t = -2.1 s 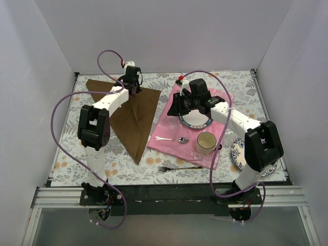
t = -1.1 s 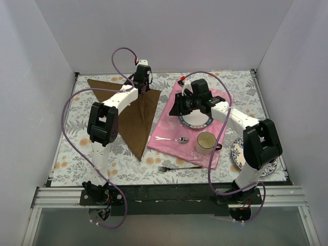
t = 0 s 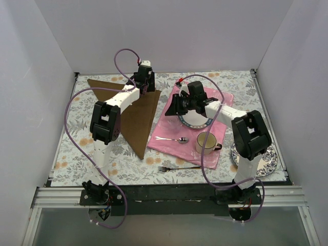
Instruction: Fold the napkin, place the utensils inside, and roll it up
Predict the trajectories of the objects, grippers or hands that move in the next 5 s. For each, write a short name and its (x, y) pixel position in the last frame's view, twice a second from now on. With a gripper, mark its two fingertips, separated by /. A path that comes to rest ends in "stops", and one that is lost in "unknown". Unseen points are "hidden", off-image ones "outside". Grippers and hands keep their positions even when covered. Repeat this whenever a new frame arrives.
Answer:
brown napkin: (130, 110) (130, 110) (130, 110) (129, 112) (128, 115) stops
robot's left gripper: (141, 87)/(151, 87) (109, 89)/(118, 82) (95, 101)/(100, 91) (97, 101)/(99, 98) (95, 105)/(96, 104) (87, 111)/(92, 105) (100, 106)/(107, 98) (90, 107)/(97, 99) (92, 109)/(99, 101) (106, 97)/(115, 88) (115, 105)/(127, 94)
robot's right gripper: (165, 114)/(168, 114) (146, 122)/(151, 121) (135, 145)/(140, 142) (135, 149)/(140, 144) (136, 153)/(140, 148) (136, 142)/(143, 136) (143, 149)/(148, 144) (146, 162)/(151, 158) (143, 167)/(144, 167) (142, 116)/(150, 112) (147, 98)/(152, 97)

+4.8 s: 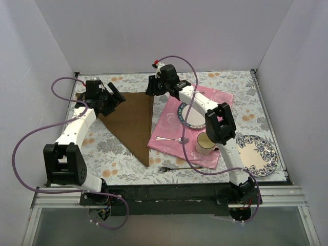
robot's left gripper: (115, 109)/(126, 99) (118, 104)/(130, 95) (119, 105)/(131, 96) (119, 105)/(131, 96) (119, 105)/(131, 96) (119, 106)/(131, 97) (118, 106)/(130, 96) (117, 106)/(130, 96) (117, 106)/(130, 96) (118, 107)/(130, 97) (103, 103)/(111, 91)
robot's right gripper: (146, 94)/(151, 93) (143, 95)/(147, 94) (146, 96)/(150, 96) (146, 96)/(148, 97) (146, 97)/(146, 97) (145, 94)/(145, 94) (146, 94)/(146, 94) (148, 94)/(148, 94) (150, 93)/(150, 93) (151, 93)/(151, 93) (151, 96)/(158, 96)

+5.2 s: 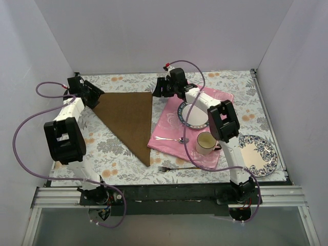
robot's left gripper: (99, 101)/(104, 92) (88, 93)/(92, 87) (85, 100)/(89, 95) (83, 96)/(87, 90) (83, 96)/(87, 90) (83, 96)/(87, 89) (82, 96)/(87, 88) (81, 94)/(85, 87) (81, 94)/(85, 86) (79, 92)/(84, 83) (77, 82)/(78, 81)
robot's right gripper: (153, 95)/(160, 94) (131, 136)/(136, 132) (138, 152)/(141, 149) (137, 159)/(139, 156) (140, 157)/(142, 154) (143, 163)/(145, 161) (144, 162)/(145, 160) (145, 163)/(147, 162) (135, 155)/(137, 153) (140, 163)/(142, 161) (139, 158)/(141, 156)

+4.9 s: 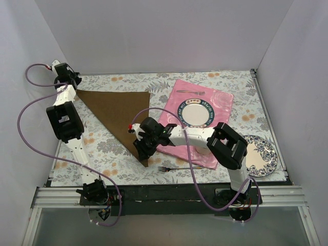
robot's left gripper: (76, 81)/(77, 79) (78, 88)/(78, 87) (80, 93)/(80, 92) (79, 92)/(79, 92) (92, 78)/(99, 73) (114, 99)/(122, 93) (123, 125)/(129, 121) (123, 133)/(129, 129) (120, 138)/(128, 132) (123, 117)/(135, 110) (128, 118)/(140, 113)
robot's right gripper: (140, 160)/(142, 157) (138, 157)/(140, 154) (136, 157)/(138, 154) (143, 162)/(144, 160) (138, 121)/(141, 119) (143, 104)/(147, 103) (142, 104)/(144, 103) (145, 107)/(147, 107) (146, 106)/(149, 105) (165, 134)/(174, 126) (177, 169)/(180, 157)

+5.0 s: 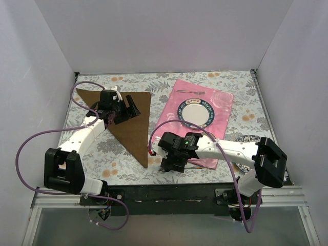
dark metal fork: (180, 168) (180, 168) (180, 169) (180, 170) (163, 158) (157, 146) (154, 139) (151, 130) (131, 125) (124, 120) (123, 121)
robot's left gripper: (128, 118)/(140, 113) (122, 120)/(135, 114) (121, 121)/(135, 115) (126, 119)/(139, 111) (119, 116)/(128, 106) (137, 129)/(144, 120) (141, 126)/(145, 122) (138, 121)/(139, 120) (122, 113)/(123, 113) (113, 105)/(114, 105) (103, 107)/(113, 105)
robot's right gripper: (177, 169)/(180, 157) (177, 171)/(178, 162) (177, 170)/(178, 167) (176, 170)/(176, 170) (160, 156)/(160, 156) (153, 139)/(153, 139) (151, 136)/(151, 136) (150, 135)/(154, 133) (175, 145)/(180, 141) (176, 149)/(180, 145) (177, 148)/(181, 143)

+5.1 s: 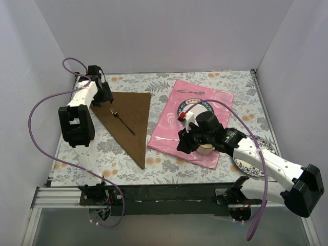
dark metal fork: (123, 122) (123, 122) (123, 122) (123, 122) (124, 123) (122, 120) (112, 113) (105, 114) (104, 118) (105, 121) (105, 121)
robot's left gripper: (102, 106)/(111, 103) (129, 122)/(134, 117) (123, 120)/(125, 116) (122, 123)/(124, 120) (122, 124)/(123, 123) (121, 121)/(122, 120) (104, 109)/(105, 109) (102, 117)/(103, 116) (103, 119)/(104, 119) (105, 123)/(106, 122) (105, 123)/(106, 122)

